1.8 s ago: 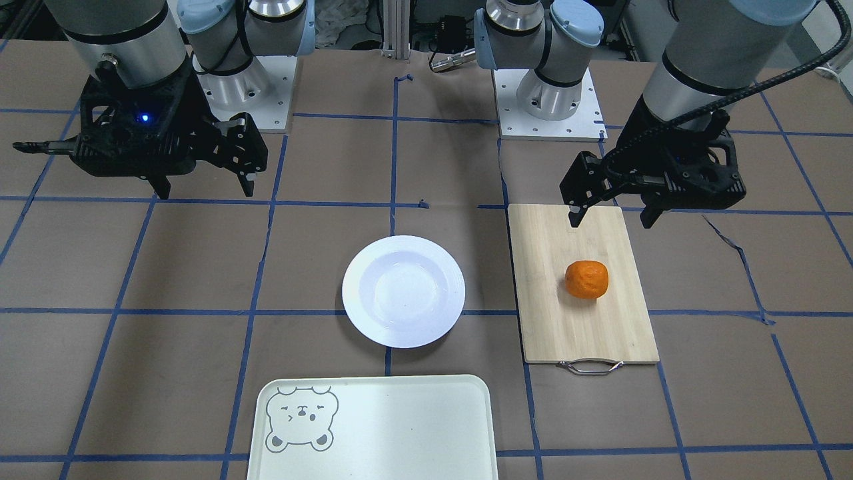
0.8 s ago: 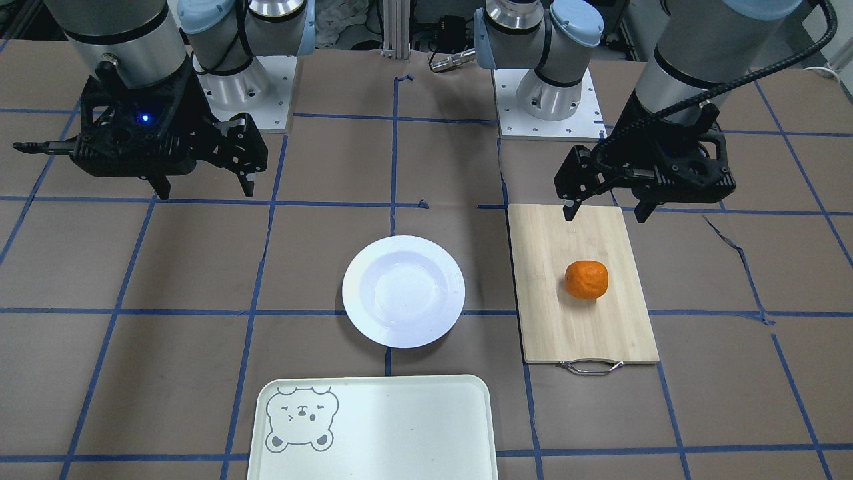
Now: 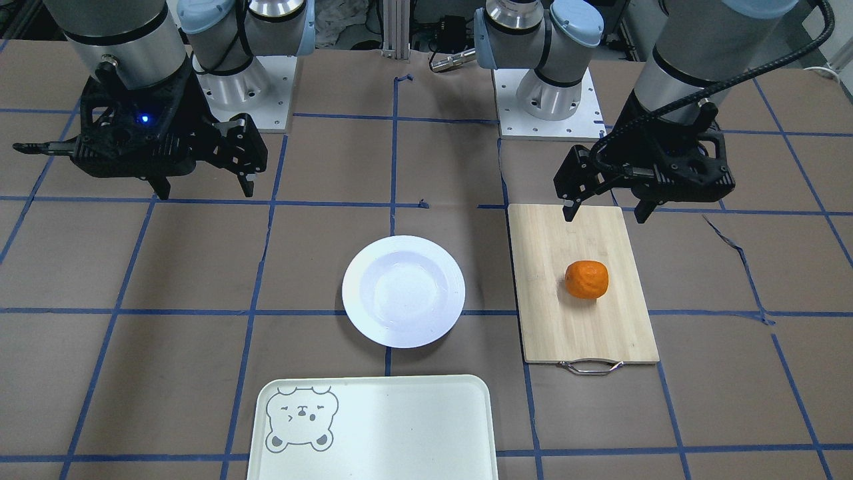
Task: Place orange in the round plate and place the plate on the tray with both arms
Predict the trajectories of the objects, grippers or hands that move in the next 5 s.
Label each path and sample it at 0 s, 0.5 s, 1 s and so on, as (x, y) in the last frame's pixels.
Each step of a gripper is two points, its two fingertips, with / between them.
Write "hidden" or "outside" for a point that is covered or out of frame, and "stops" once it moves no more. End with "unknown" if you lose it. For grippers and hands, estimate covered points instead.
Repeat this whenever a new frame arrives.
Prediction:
robot's left gripper: (634, 218)/(570, 217) (636, 218)/(571, 216) (639, 220)/(573, 220) (627, 229)/(567, 230) (636, 240)/(585, 246) (629, 260)/(583, 268) (621, 269)/(577, 277) (615, 275)/(571, 283) (621, 276)/(577, 285) (614, 272)/(571, 280) (605, 272)/(571, 280)

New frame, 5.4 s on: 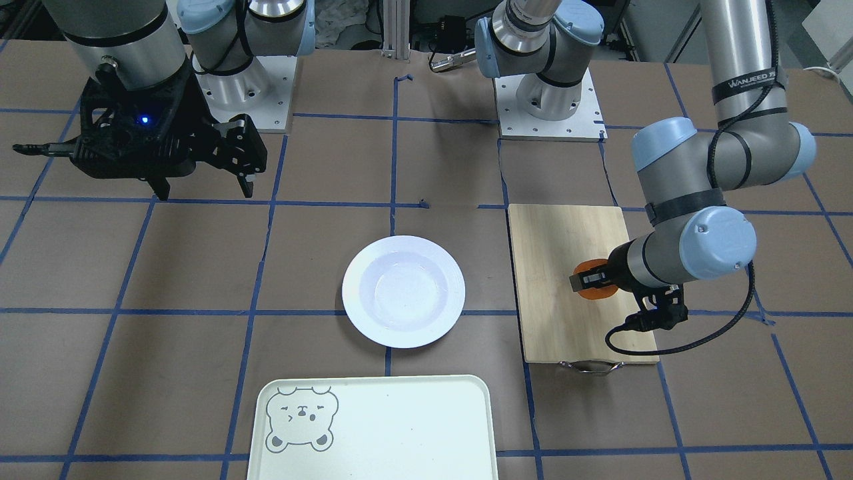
orange: (594, 279) (527, 280) (460, 282) (426, 282) (423, 281) stops
robot's left gripper: (608, 274)/(576, 283) (545, 277)/(512, 289) (461, 271)/(428, 283) (433, 280)/(399, 290) (456, 286)/(409, 298) (598, 295)/(540, 308) (652, 280)/(590, 296) (637, 256)/(575, 268) (613, 231)/(552, 235) (611, 218)/(551, 219) (610, 217)/(550, 218)
robot's right gripper: (247, 192)/(171, 195) (248, 192)/(171, 195) (247, 193)/(170, 195) (237, 199)/(161, 201) (246, 219)/(175, 222) (304, 259)/(248, 267) (357, 278)/(314, 286) (372, 286)/(333, 293) (386, 281)/(348, 288) (383, 283)/(353, 288) (372, 287)/(365, 288)

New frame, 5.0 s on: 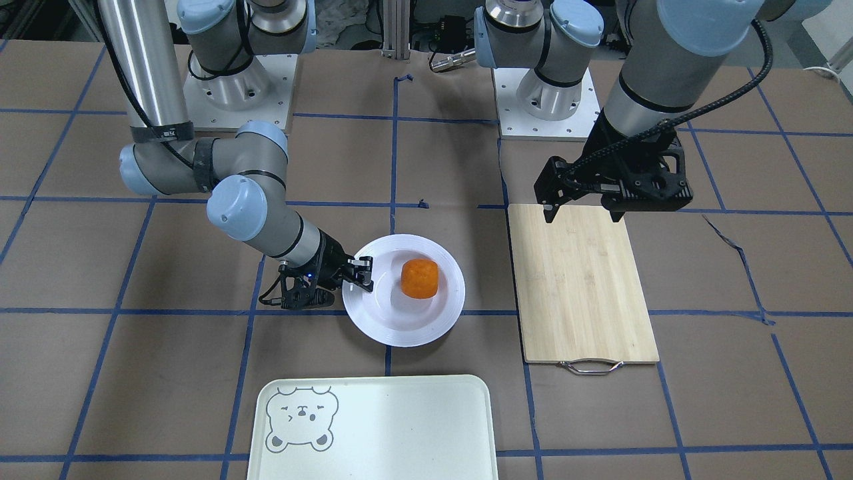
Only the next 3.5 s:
orange: (420, 277) (422, 303) (420, 373) (415, 415) (409, 432) (403, 448) stops
white round plate: (404, 289) (402, 313) (396, 380) (390, 420) (385, 435) (380, 450) stops
robot's right gripper: (373, 287)/(365, 288) (367, 300)/(364, 300) (357, 356)/(354, 356) (353, 432)/(350, 432) (336, 451)/(324, 447) (294, 456)/(243, 449) (272, 328)/(202, 329) (267, 196)/(194, 204)

